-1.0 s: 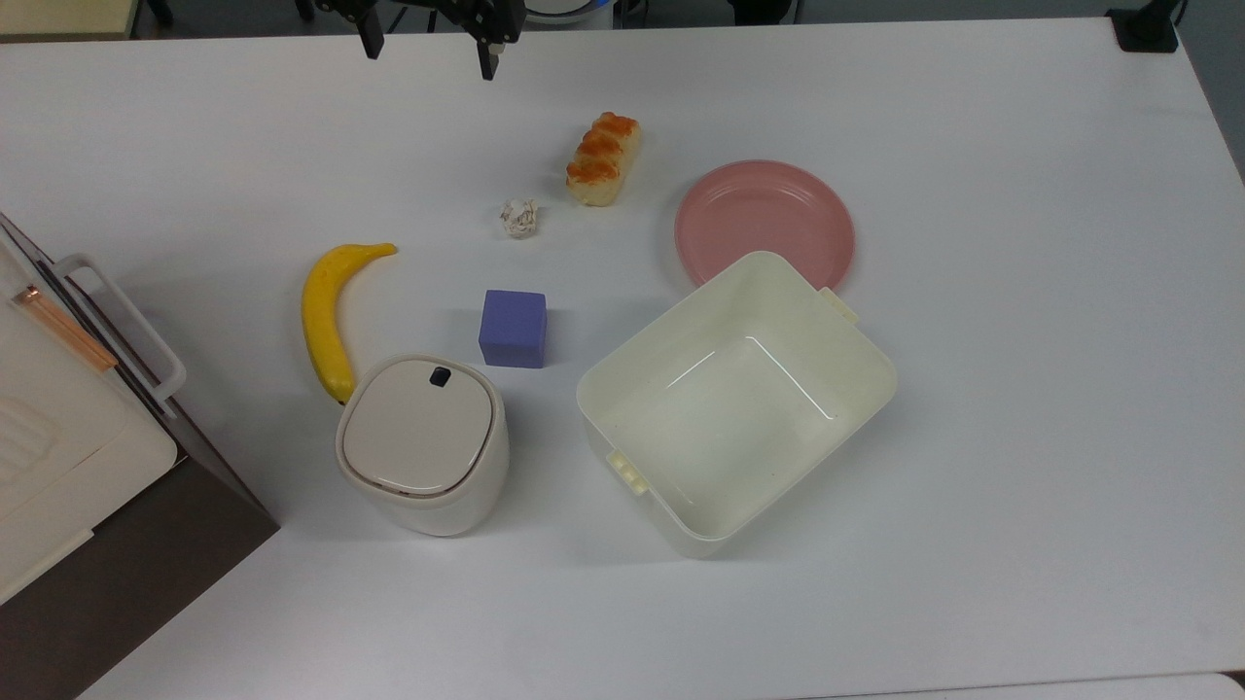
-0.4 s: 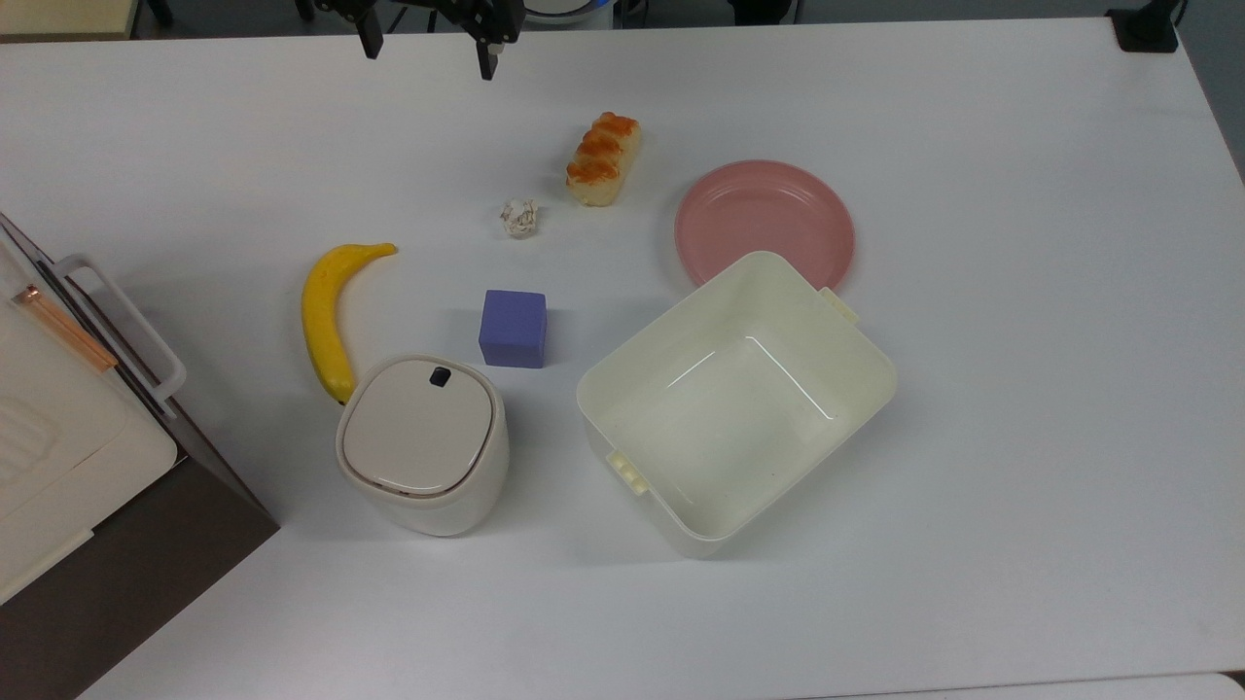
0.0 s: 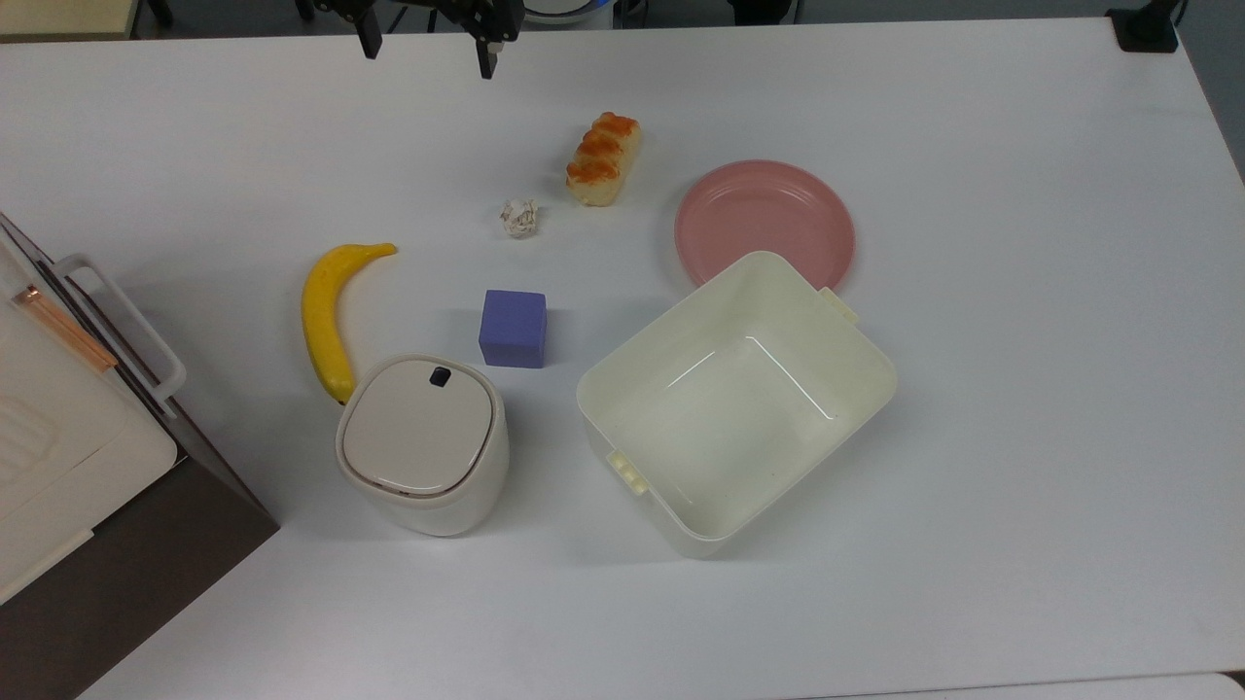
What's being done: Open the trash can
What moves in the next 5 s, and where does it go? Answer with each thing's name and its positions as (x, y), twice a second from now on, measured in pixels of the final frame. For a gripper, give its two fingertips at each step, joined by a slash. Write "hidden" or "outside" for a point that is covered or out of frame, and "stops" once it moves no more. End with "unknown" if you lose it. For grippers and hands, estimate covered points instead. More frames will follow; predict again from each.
gripper: (381, 54)/(486, 72) (381, 54)/(486, 70) (381, 54)/(486, 70) (381, 54)/(487, 71) (386, 58)/(491, 73) (396, 62)/(493, 76) (439, 99)/(446, 100) (402, 210)/(403, 210) (376, 294)/(377, 295) (404, 344)/(405, 344) (433, 368)/(433, 369)

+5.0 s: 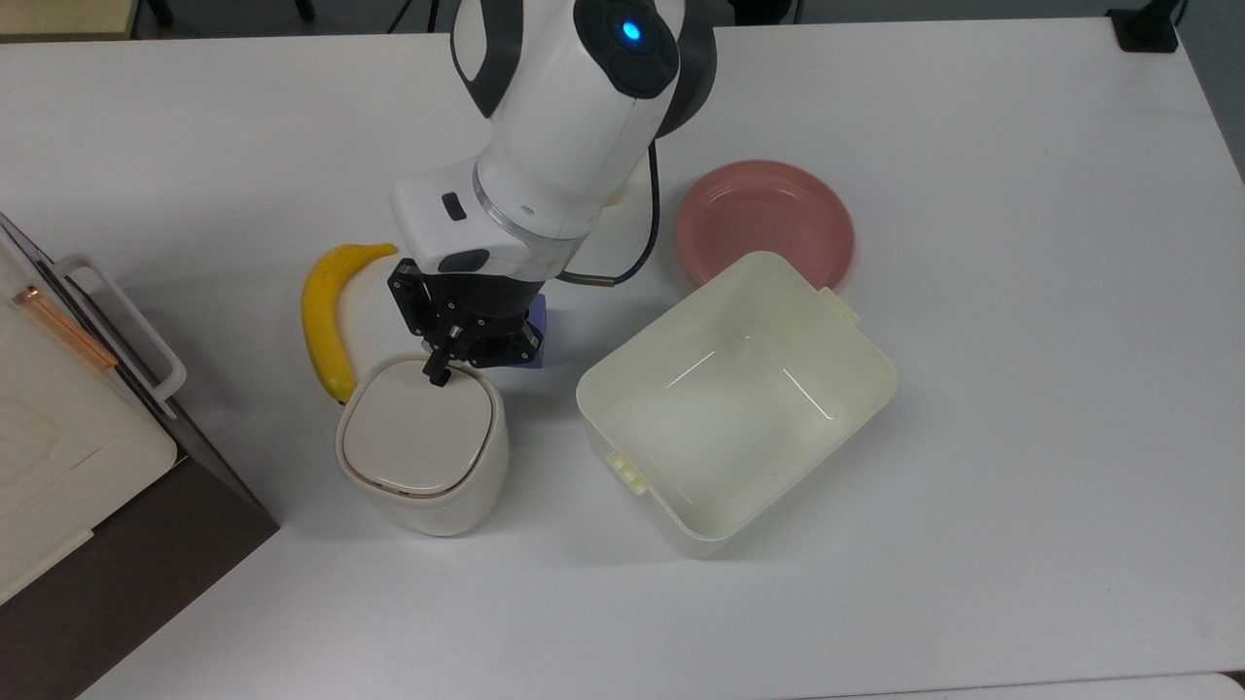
gripper: (433, 369)/(434, 370) (431, 377)/(432, 377) (429, 380)/(430, 380) (421, 383)/(422, 384) (421, 384)/(422, 385) (423, 386)/(424, 386) (403, 376)/(404, 376) (367, 356)/(368, 356) (336, 337)/(337, 337) (357, 182)/(358, 182) (310, 98)/(380, 103)

